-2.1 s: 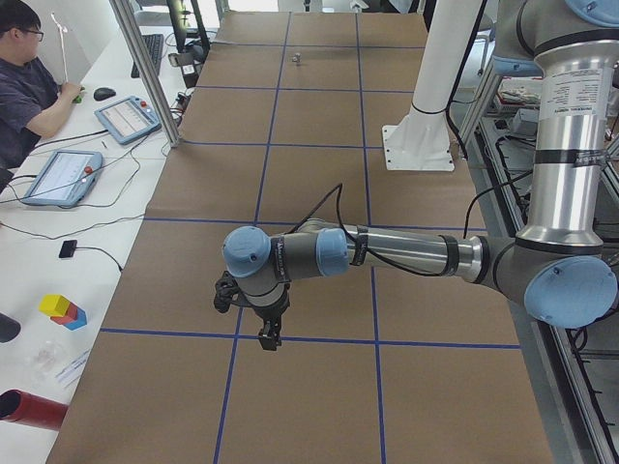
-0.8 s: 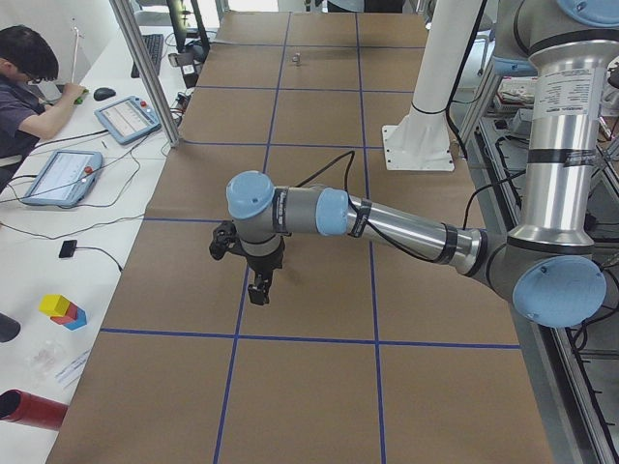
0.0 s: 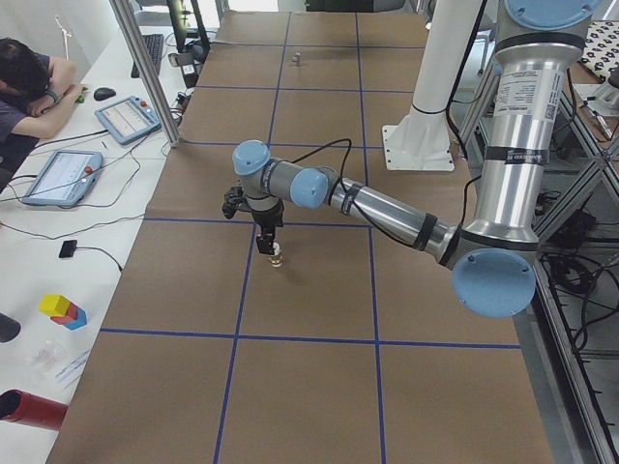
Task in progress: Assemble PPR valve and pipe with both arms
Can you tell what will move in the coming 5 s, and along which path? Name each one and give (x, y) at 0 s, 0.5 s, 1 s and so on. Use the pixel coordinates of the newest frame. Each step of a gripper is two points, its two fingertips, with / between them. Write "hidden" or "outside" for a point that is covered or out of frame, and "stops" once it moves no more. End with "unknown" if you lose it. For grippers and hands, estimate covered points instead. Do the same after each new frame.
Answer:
white and brass PPR valve: (276, 255) (276, 255) (276, 255) (276, 255) (276, 255) (276, 251) (276, 236) (279, 183) (281, 141) (284, 126) (287, 126)
robot's left gripper: (271, 254)/(279, 229) (276, 259)/(282, 236) (277, 258)/(283, 236) (273, 261)/(279, 239) (272, 264)/(278, 243) (274, 261)/(278, 247) (275, 249)/(278, 238) (271, 189)/(273, 180) (283, 135)/(284, 129) (285, 121)/(287, 115) (287, 128)/(289, 122)

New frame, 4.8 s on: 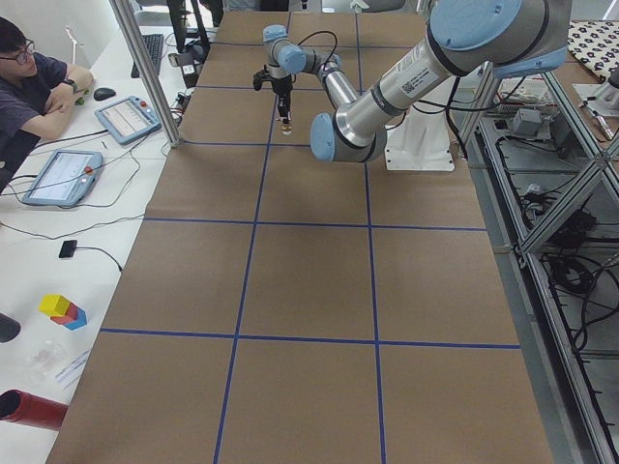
white and brass PPR valve: (286, 124) (288, 130) (290, 136) (290, 137) (291, 137) (291, 137) (291, 137) hidden hidden hidden hidden
robot's left gripper: (287, 124)/(288, 118) (289, 132)/(290, 126) (289, 137)/(292, 131) (290, 139)/(292, 132) (288, 139)/(293, 127) (283, 131)/(287, 118) (288, 151)/(294, 136) (294, 171)/(302, 154) stops
robot's right gripper: (303, 9)/(302, 1) (303, 10)/(302, 2) (303, 10)/(302, 3) (303, 10)/(301, 3) (303, 10)/(301, 3) (302, 10)/(300, 3) (297, 18)/(294, 11) (296, 37)/(291, 29) (299, 51)/(293, 43) (300, 57)/(294, 50) (299, 58)/(294, 53)

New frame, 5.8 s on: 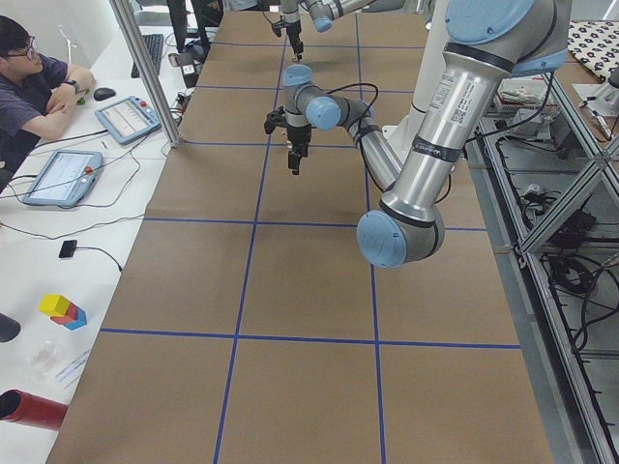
small metal pipe fitting: (296, 59) (291, 54) (286, 50) (282, 46) (274, 47) (276, 65) (278, 81) (280, 94) (282, 108) (285, 115) (286, 118)
robot's left gripper: (296, 175)/(304, 158) (296, 175)/(304, 159) (296, 175)/(304, 158) (291, 180)/(301, 163) (278, 209)/(291, 191) (270, 254)/(282, 232) (268, 269)/(279, 246) stops
robot's right gripper: (297, 59)/(294, 55) (297, 59)/(294, 56) (294, 57)/(292, 55) (278, 41)/(277, 39) (272, 46)/(272, 43) (275, 68)/(275, 65) (283, 83)/(283, 80) (286, 97)/(286, 93) (283, 108)/(283, 104) (285, 116)/(285, 112) (287, 117)/(287, 113)

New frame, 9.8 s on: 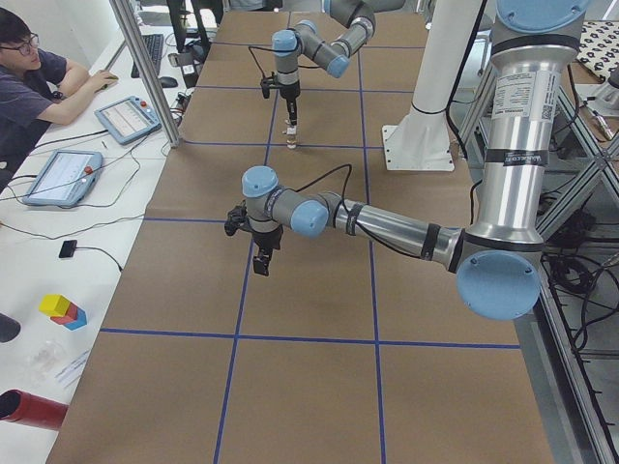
robot's left gripper: (265, 274)/(276, 250) (265, 274)/(276, 250) (265, 273)/(276, 250) (265, 273)/(276, 250) (265, 273)/(276, 250) (265, 273)/(276, 250) (264, 272)/(276, 248) (260, 268)/(271, 242) (260, 277)/(269, 249) (264, 301)/(274, 271) (272, 332)/(285, 301)
robot's right gripper: (291, 124)/(290, 120) (291, 124)/(290, 120) (291, 125)/(290, 121) (290, 127)/(289, 118) (290, 127)/(289, 119) (290, 127)/(289, 118) (286, 122)/(285, 109) (274, 67)/(275, 56) (282, 24)/(280, 15) (292, 10)/(291, 3) (299, 16)/(298, 8)

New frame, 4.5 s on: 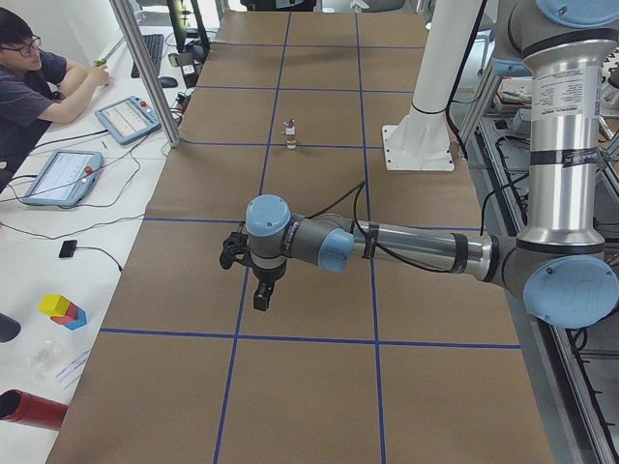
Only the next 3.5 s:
robot's left gripper: (264, 304)/(274, 274) (272, 334)/(285, 303) (266, 336)/(279, 304) stops
robot's right gripper: (292, 11)/(291, 3) (299, 16)/(298, 9) (301, 16)/(299, 8) (302, 13)/(301, 6) (303, 8)/(303, 1) stops

